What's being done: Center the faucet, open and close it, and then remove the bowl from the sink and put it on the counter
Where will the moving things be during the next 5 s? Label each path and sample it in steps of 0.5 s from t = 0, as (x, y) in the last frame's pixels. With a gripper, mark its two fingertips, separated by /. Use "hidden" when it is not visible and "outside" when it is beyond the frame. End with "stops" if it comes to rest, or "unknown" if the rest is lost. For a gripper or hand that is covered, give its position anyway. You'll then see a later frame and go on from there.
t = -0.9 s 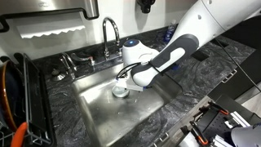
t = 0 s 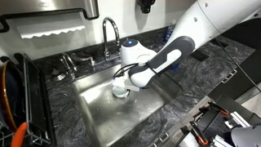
small white bowl: (120, 90) (120, 89) (121, 86) (122, 80) hidden hidden hidden hidden hidden (131, 76) (134, 70)
gripper: (129, 90)/(128, 90) (129, 90)/(128, 90) (129, 88)/(128, 88) (130, 81)/(129, 81) (137, 76)/(136, 76) (139, 76)/(138, 75) (140, 76)/(139, 75) (142, 73)/(141, 73) (138, 81)/(137, 81) (138, 79)/(137, 78) (142, 75)/(141, 75)

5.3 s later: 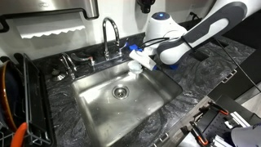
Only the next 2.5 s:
small white bowl: (135, 67) (138, 60) (146, 55) (151, 52) stops
gripper: (143, 69)/(142, 68) (145, 63)/(144, 63) (152, 57)/(152, 57) (157, 55)/(157, 54) (157, 57)/(154, 53) (159, 58)/(153, 49)

